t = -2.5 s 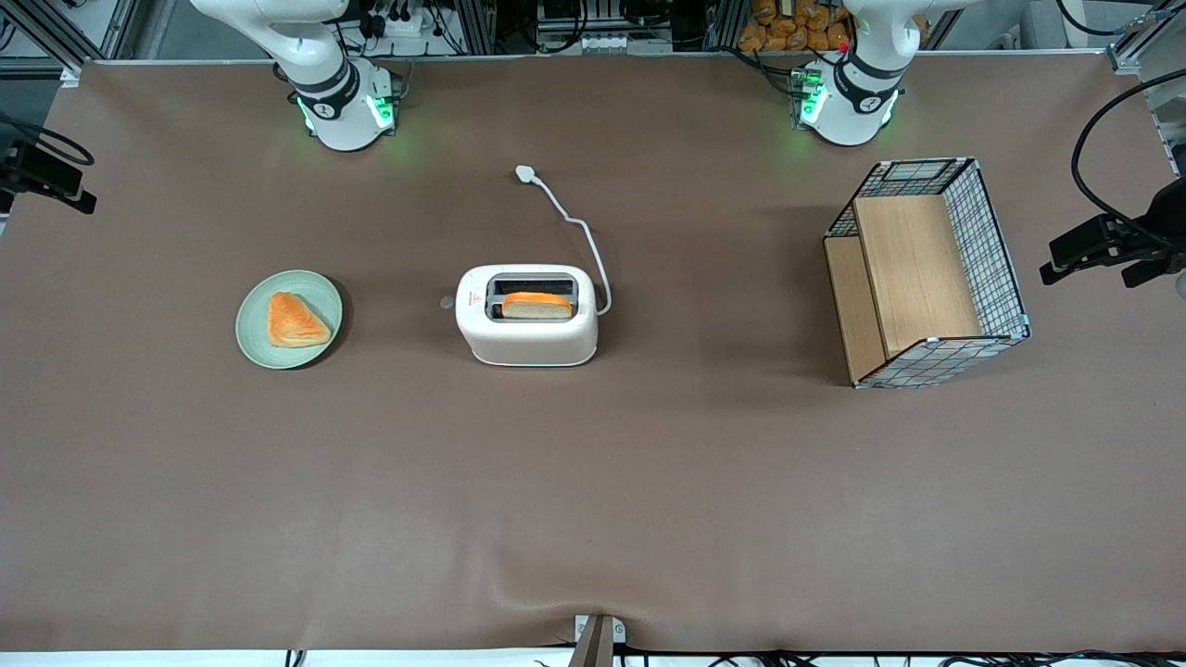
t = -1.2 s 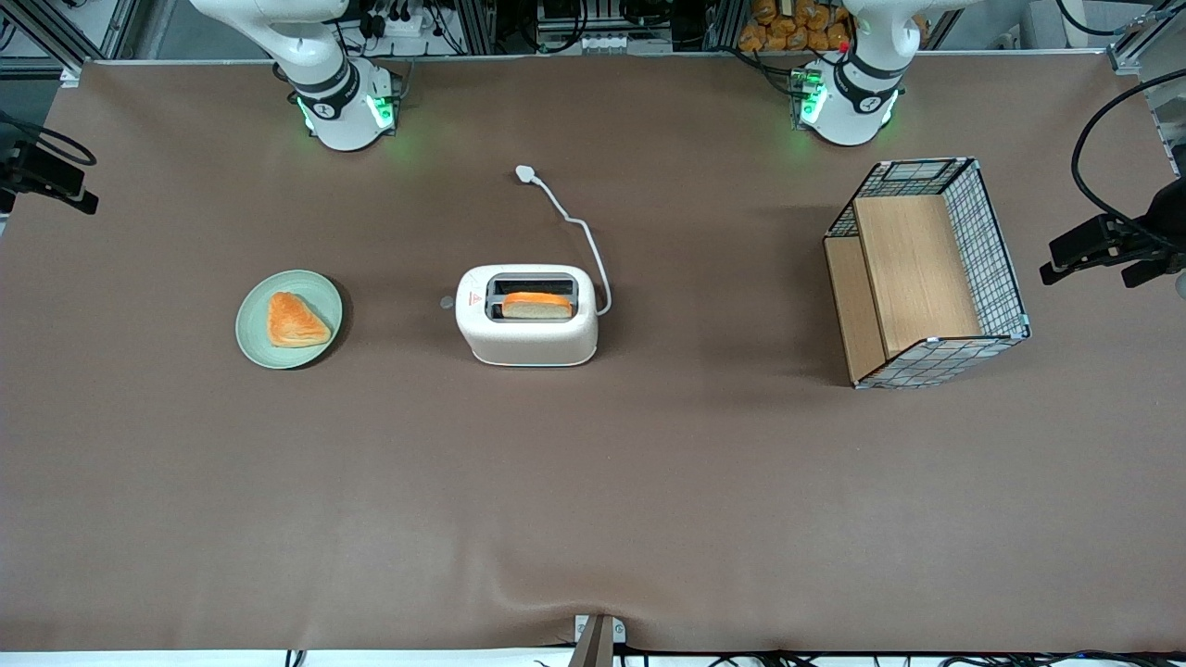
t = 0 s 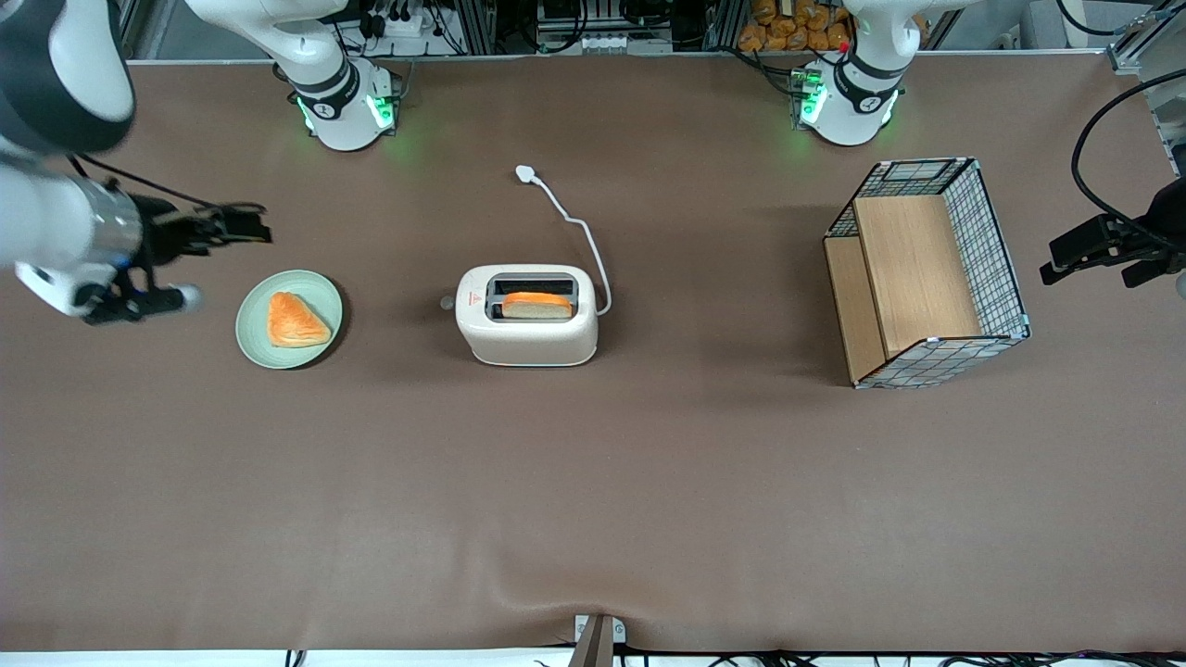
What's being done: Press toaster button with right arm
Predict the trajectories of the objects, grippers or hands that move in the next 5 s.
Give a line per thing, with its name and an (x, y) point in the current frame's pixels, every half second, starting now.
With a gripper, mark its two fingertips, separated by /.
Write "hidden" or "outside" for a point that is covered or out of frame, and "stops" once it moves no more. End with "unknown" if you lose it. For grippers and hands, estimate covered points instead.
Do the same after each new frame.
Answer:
gripper: (210, 248)/(268, 236) (298, 283)/(343, 275) (377, 291)/(389, 289) (421, 300)/(421, 299) (446, 295)/(446, 295) (447, 296)/(447, 296) (449, 297)/(449, 297) (452, 301)/(452, 301) stops

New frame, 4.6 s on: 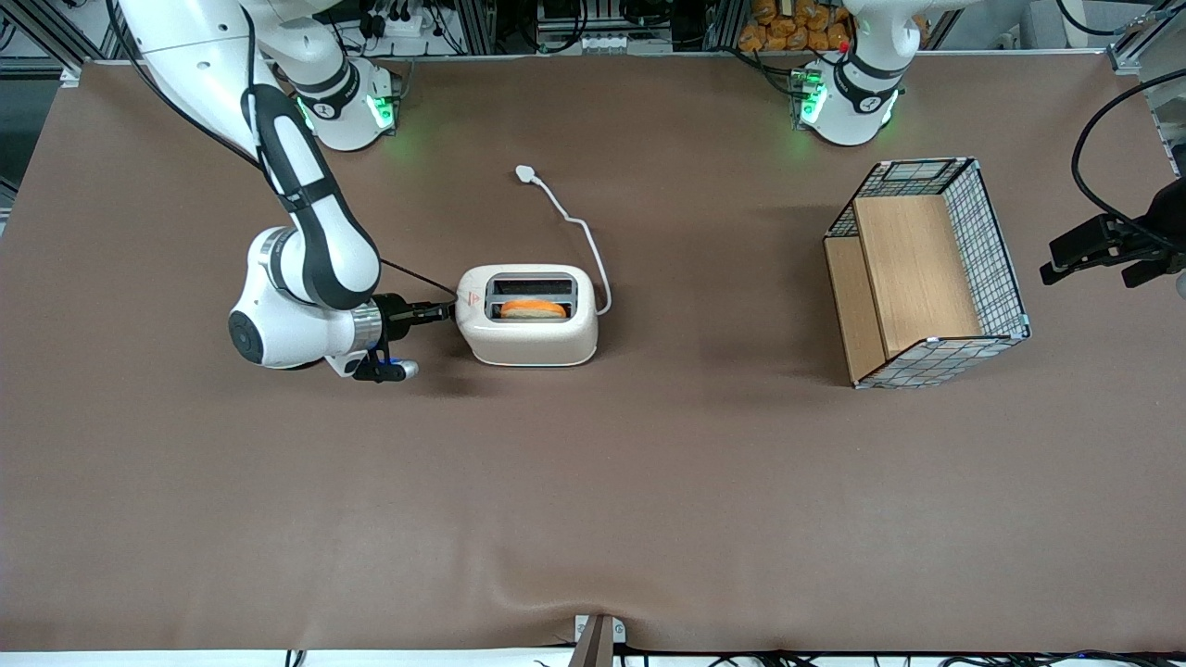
gripper: (454, 308)/(455, 308) (454, 308)/(454, 308) (453, 312)/(454, 312) (415, 348)/(441, 347) (380, 358)/(418, 355) (277, 368)/(321, 365) (165, 306)/(223, 303) (146, 278)/(207, 274) (124, 232)/(191, 235) (93, 217)/(161, 223) (75, 215)/(145, 222)

